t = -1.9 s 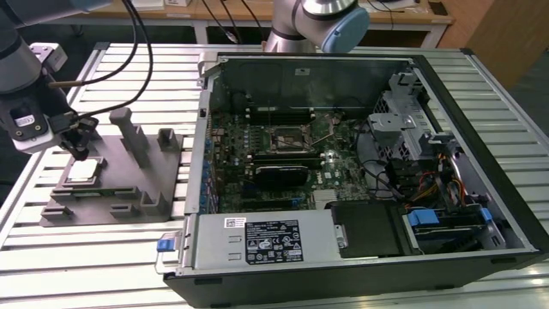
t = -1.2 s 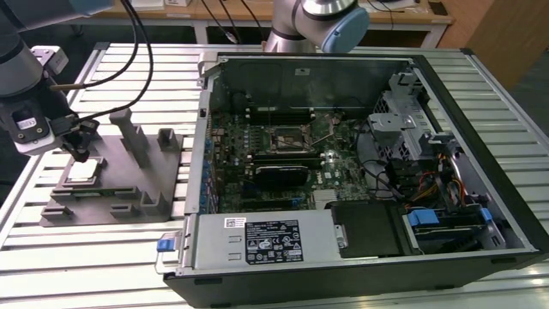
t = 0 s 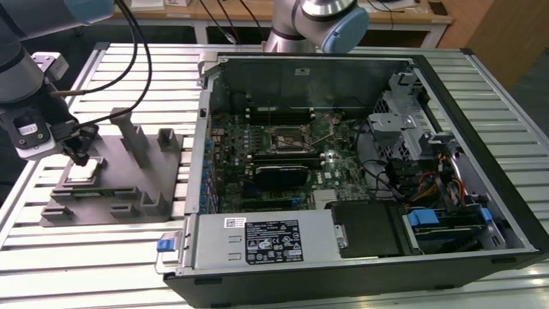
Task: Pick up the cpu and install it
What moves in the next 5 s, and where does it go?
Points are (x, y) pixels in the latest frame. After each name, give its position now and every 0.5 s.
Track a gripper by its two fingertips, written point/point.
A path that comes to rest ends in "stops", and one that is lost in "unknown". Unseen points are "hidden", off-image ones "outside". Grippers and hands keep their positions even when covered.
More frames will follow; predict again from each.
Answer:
gripper: (95, 172)/(94, 172) (95, 173)/(95, 173) (96, 174)/(95, 174) (95, 175)/(95, 175) (94, 176)/(93, 176) (93, 177)/(93, 177) (93, 177)/(93, 177) (96, 177)/(90, 177) (102, 177)/(84, 177) (105, 176)/(80, 176) (106, 176)/(78, 176)

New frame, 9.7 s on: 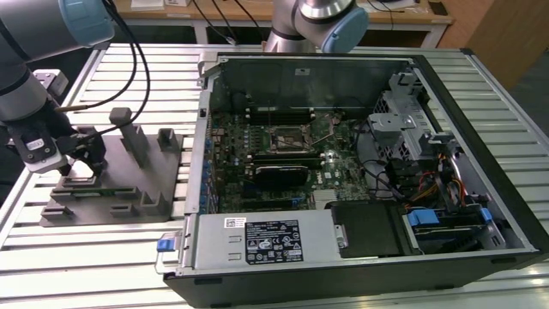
silver square CPU: (82, 171) (82, 171) (82, 171) (82, 171) (82, 171) (82, 171) (82, 169) (80, 166) (78, 164) (76, 161) (74, 158)
gripper: (108, 180)/(80, 181) (108, 180)/(81, 181) (108, 180)/(81, 181) (107, 180)/(82, 181) (106, 180)/(84, 181) (106, 180)/(84, 181) (105, 179)/(82, 180) (104, 177)/(81, 178) (102, 175)/(79, 176) (101, 173)/(77, 174) (99, 170)/(75, 171)

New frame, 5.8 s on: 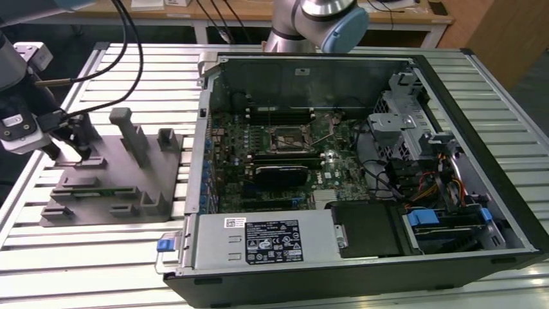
silver square CPU: (70, 154) (68, 151) (65, 148) (63, 145) (61, 142) (59, 139) (57, 136) (54, 133) (52, 130) (50, 127) (47, 124)
gripper: (96, 166)/(72, 167) (95, 164)/(70, 165) (93, 161)/(68, 162) (91, 159)/(66, 160) (89, 156)/(64, 157) (88, 154)/(62, 155) (86, 151)/(60, 152) (84, 148)/(58, 149) (82, 145)/(56, 147) (81, 143)/(54, 144) (79, 140)/(52, 141)

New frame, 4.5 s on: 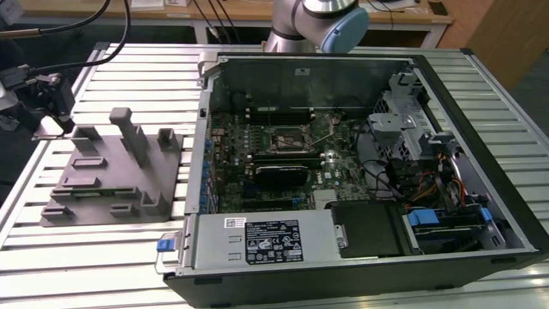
silver square CPU: (50, 127) (47, 124) (45, 121) (43, 118) (40, 114) (37, 111) (34, 107) (31, 103) (28, 100) (25, 95) (22, 91)
gripper: (81, 143)/(54, 144) (79, 140)/(52, 141) (77, 138)/(50, 139) (75, 135)/(48, 136) (74, 132)/(46, 134) (72, 129)/(44, 131) (70, 126)/(41, 128) (67, 123)/(38, 124) (65, 119)/(36, 121) (62, 115)/(32, 117) (59, 111)/(29, 113)

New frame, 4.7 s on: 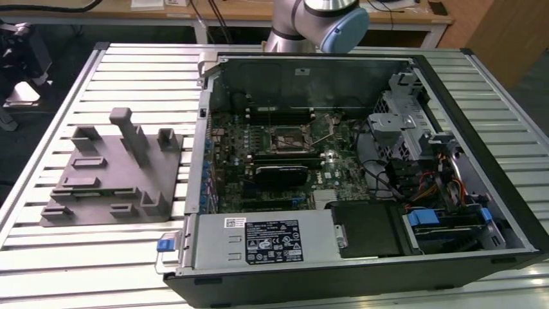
silver square CPU: (24, 94) (21, 89) (17, 84) (14, 79) (11, 75) (8, 71) (11, 71) (16, 71) (23, 71) (30, 71) (38, 71)
gripper: (61, 113)/(31, 115) (58, 110)/(28, 111) (55, 105)/(25, 107) (52, 101)/(21, 103) (49, 97)/(18, 99) (48, 95)/(17, 97) (49, 95)/(18, 97) (56, 95)/(24, 97) (63, 95)/(31, 97) (70, 95)/(39, 97) (76, 95)/(45, 97)

